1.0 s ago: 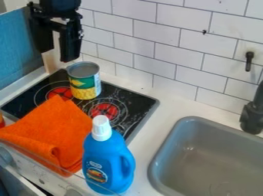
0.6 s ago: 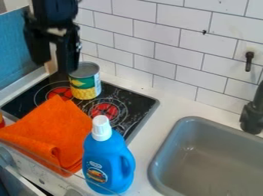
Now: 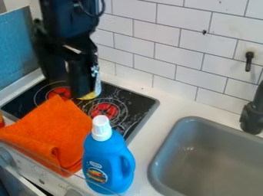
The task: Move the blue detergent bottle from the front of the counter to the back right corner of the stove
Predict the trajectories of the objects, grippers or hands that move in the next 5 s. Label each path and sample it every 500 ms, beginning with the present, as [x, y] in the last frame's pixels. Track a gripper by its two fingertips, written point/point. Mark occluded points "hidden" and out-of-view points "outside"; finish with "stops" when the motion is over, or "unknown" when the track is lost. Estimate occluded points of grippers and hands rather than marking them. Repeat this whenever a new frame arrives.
blue detergent bottle: [108, 158] [108, 158] [108, 158] [108, 158] [108, 157] [117, 140] [133, 98] [134, 89] [133, 82] stops
black robot gripper: [55, 81]/[81, 97] [74, 99]/[103, 116] [73, 116]/[103, 135] [78, 124]/[108, 143] [89, 131]/[107, 142] [97, 113]/[115, 122] [117, 72]/[133, 80] [124, 65]/[137, 73] [124, 60]/[139, 67] [120, 61]/[140, 69] [109, 56]/[130, 66]

